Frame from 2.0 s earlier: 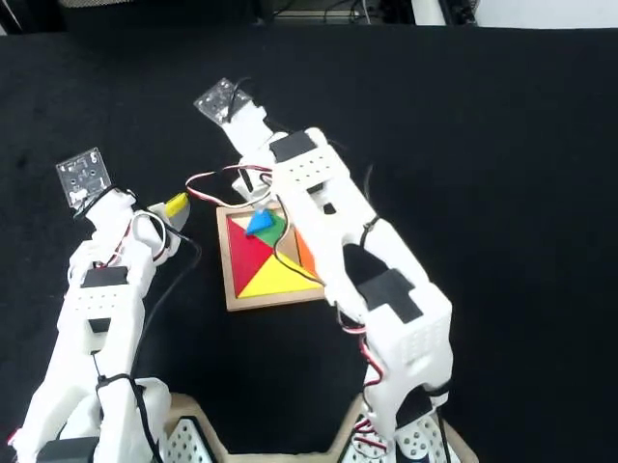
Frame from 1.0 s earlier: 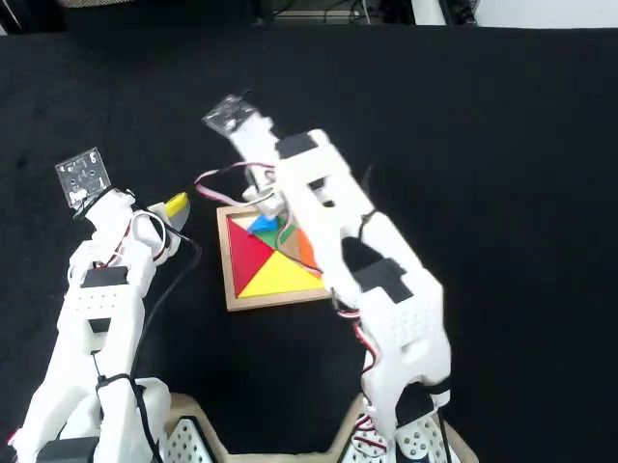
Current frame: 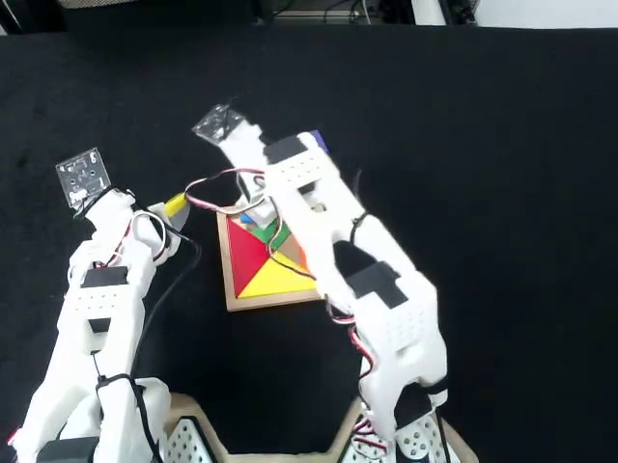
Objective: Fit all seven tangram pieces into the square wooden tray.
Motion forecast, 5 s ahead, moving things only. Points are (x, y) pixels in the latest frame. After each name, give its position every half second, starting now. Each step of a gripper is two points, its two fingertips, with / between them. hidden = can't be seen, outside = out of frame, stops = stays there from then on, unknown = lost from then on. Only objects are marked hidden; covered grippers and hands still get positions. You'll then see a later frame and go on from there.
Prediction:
small blue triangle: (250, 215) (249, 216) (249, 218) (241, 226) (239, 229) hidden (242, 216) hidden hidden hidden hidden
left gripper: (138, 226)/(186, 194) (138, 226)/(186, 194) (138, 226)/(186, 194) (138, 226)/(186, 194) (138, 226)/(186, 194) (138, 226)/(186, 194) (138, 226)/(186, 194) (131, 226)/(179, 193) (120, 226)/(167, 191) (111, 226)/(158, 189) (113, 225)/(160, 189)
right gripper: (265, 216)/(273, 209) (264, 214)/(272, 207) (260, 212)/(268, 205) (251, 221)/(260, 214) (254, 225)/(263, 218) (249, 242)/(258, 235) (257, 222)/(265, 215) (255, 219)/(264, 212) (247, 227)/(256, 220) (246, 229)/(255, 221) (274, 205)/(283, 192)

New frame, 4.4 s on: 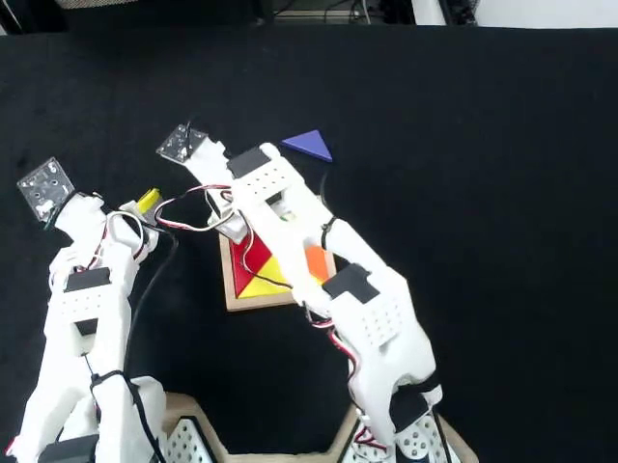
purple triangle: (310, 145) (310, 145) (310, 145) (310, 145) hidden (299, 170) (299, 170) hidden (390, 197) (398, 199) (398, 199)
left gripper: (111, 226)/(157, 189) (113, 225)/(159, 189) (114, 224)/(161, 189) (115, 223)/(162, 188) (115, 222)/(162, 186) (115, 222)/(162, 186) (115, 222)/(162, 186) (115, 222)/(163, 186) (117, 222)/(164, 186) (117, 222)/(164, 186) (123, 221)/(171, 187)
right gripper: (240, 233)/(249, 227) (269, 209)/(277, 198) (297, 185)/(305, 170) (313, 173)/(320, 154) (338, 177)/(342, 157) (355, 176)/(359, 154) (305, 176)/(314, 155) (310, 186)/(319, 169) (379, 199)/(384, 183) (417, 189)/(422, 164) (422, 202)/(427, 176)

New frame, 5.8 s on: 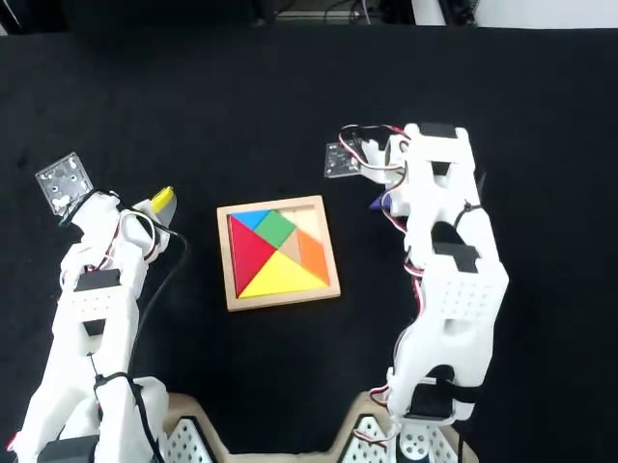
purple triangle: (398, 199) (397, 198) (396, 198) (396, 199) (386, 189) (317, 184) (308, 207) (305, 217) stops
right gripper: (400, 209)/(401, 183) (398, 208)/(398, 182) (397, 208)/(397, 182) (397, 207)/(397, 182) (388, 199)/(388, 175) (311, 193)/(326, 175) (301, 214)/(316, 196) (296, 223)/(311, 206) stops

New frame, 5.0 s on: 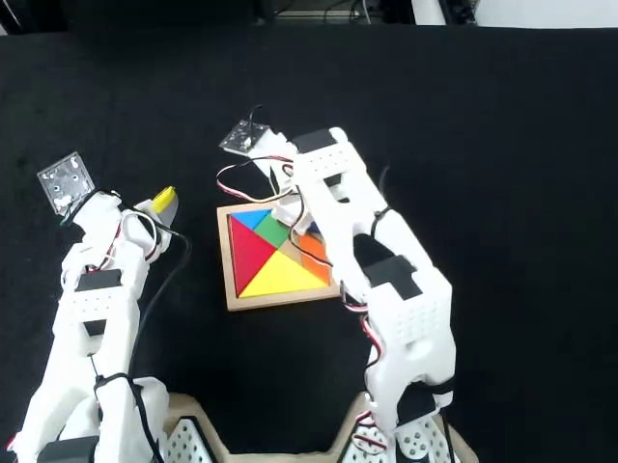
left gripper: (126, 221)/(174, 187) (126, 221)/(174, 187) (126, 221)/(174, 187) (126, 221)/(174, 187) (126, 221)/(174, 187) (126, 221)/(174, 187) (126, 221)/(174, 187) (118, 206)/(176, 183) (109, 187)/(178, 178) (100, 169)/(180, 173) (75, 299)/(166, 307)
right gripper: (296, 226)/(313, 205) (305, 214)/(318, 199) (314, 203)/(324, 193) (315, 199)/(323, 192) (304, 210)/(312, 202) (295, 218)/(303, 211) (291, 222)/(298, 215) (327, 218)/(335, 212) (373, 212)/(382, 208) (419, 207)/(429, 203) (459, 334)/(471, 333)

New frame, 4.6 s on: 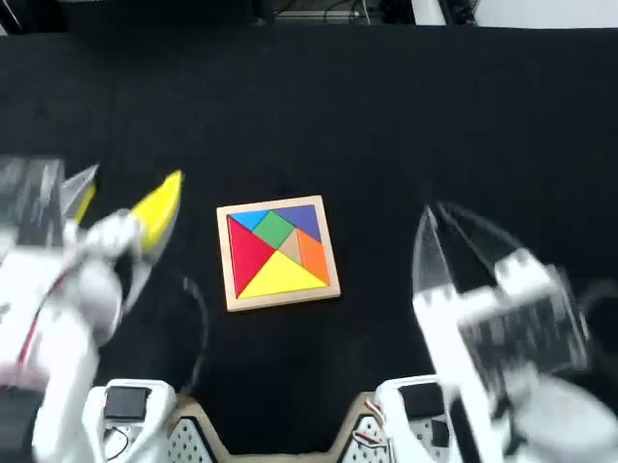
left gripper: (99, 165)/(181, 172) (77, 291)/(163, 297) (91, 262)/(157, 255) (119, 274)/(176, 263) (135, 309)/(193, 302) (138, 316)/(196, 310) stops
right gripper: (428, 205)/(438, 203) (448, 319)/(460, 317) (401, 260)/(410, 257) (378, 273)/(385, 270) (383, 308)/(391, 304) (384, 314)/(392, 311) stops

